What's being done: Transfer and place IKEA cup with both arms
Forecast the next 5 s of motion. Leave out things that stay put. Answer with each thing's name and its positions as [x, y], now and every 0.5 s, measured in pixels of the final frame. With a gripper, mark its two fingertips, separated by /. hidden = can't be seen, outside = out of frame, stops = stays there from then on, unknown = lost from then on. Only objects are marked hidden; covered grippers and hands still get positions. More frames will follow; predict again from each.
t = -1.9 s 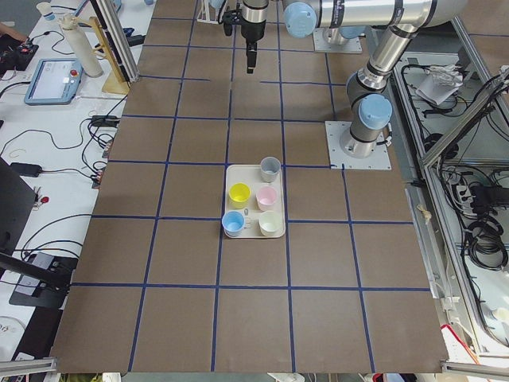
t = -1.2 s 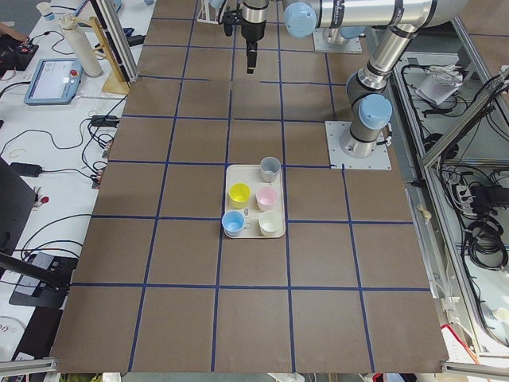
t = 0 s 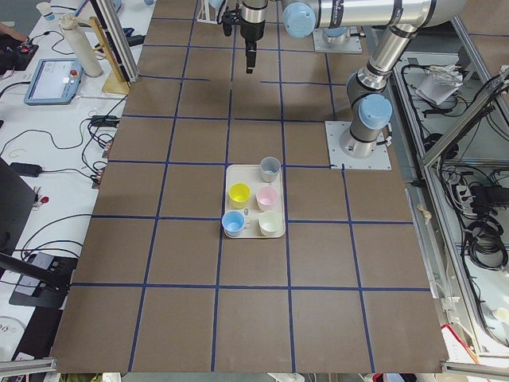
robot's left gripper: [249, 73]/[248, 57] [249, 73]/[248, 57] [249, 73]/[248, 57] [249, 73]/[248, 57] [248, 72]/[248, 56] [249, 70]/[248, 54] [249, 72]/[248, 56] [249, 63]/[248, 44] [252, 38]/[252, 14] [250, 23]/outside [247, 13]/outside
robot's right gripper: outside outside outside [223, 1]/outside [223, 2]/outside [222, 1]/outside outside outside outside outside outside

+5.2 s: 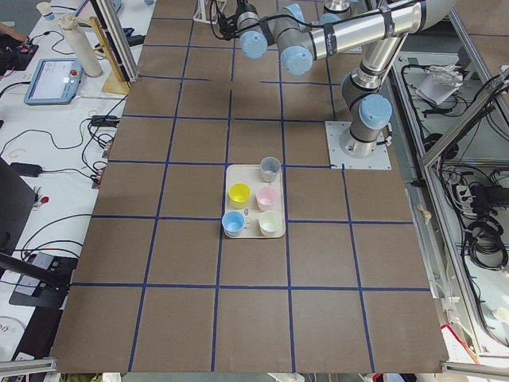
robot's left gripper: [245, 11]/outside [243, 10]/outside [241, 4]/outside outside outside outside outside outside outside outside [234, 25]/[234, 24]

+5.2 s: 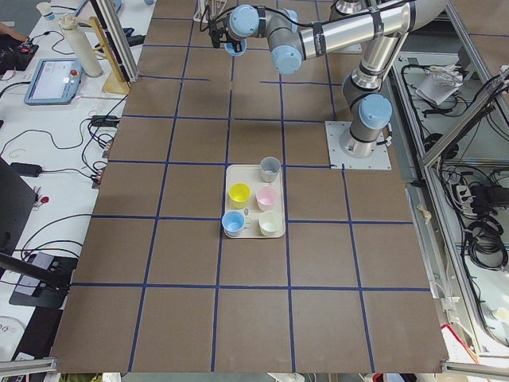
light blue cup: [235, 46] [240, 83] [246, 119] [244, 138] [240, 154] [236, 168] [238, 169] stops
robot's left gripper: [232, 37]/[232, 36] [238, 74]/[238, 73] [246, 114]/[246, 114] [246, 139]/[246, 139] [239, 155]/[239, 154] [240, 165]/[240, 165] [242, 168]/[242, 167] [241, 170]/[242, 159] [234, 148]/[235, 129] [233, 88]/[235, 71] [239, 65]/[242, 48]

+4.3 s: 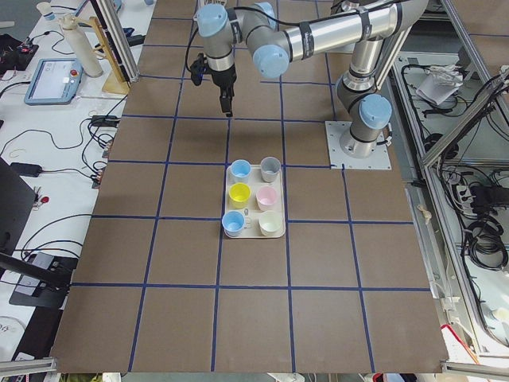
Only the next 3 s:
robot's left gripper: [231, 116]/[232, 97] [236, 72]/[239, 55] [244, 62]/[247, 46] [248, 62]/[251, 47] stops

